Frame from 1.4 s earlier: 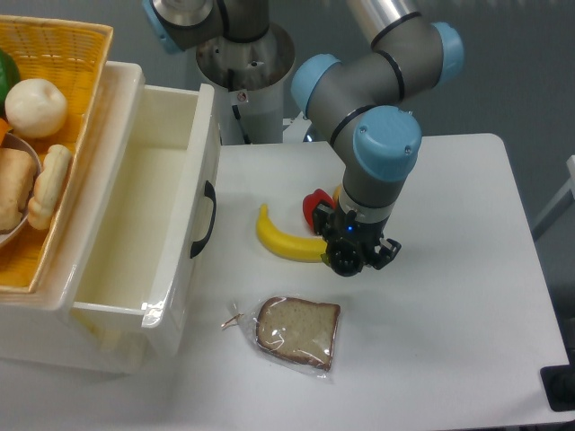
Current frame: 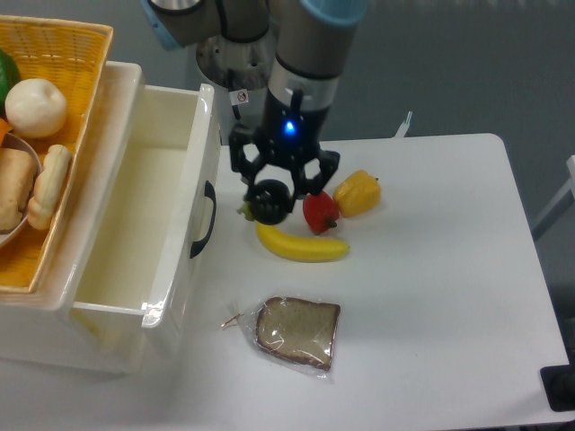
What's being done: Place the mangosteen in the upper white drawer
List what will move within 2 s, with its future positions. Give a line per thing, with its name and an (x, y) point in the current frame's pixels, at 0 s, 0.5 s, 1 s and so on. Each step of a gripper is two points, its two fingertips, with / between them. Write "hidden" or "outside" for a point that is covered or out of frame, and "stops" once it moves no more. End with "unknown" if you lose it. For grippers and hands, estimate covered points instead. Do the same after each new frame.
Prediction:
dark mangosteen: (268, 202) (215, 185) (174, 174) (159, 185) (141, 217)
gripper: (277, 204)/(264, 201) (215, 180)/(199, 174) (182, 180)/(163, 172) (186, 187)/(139, 166) (193, 188)/(132, 160)

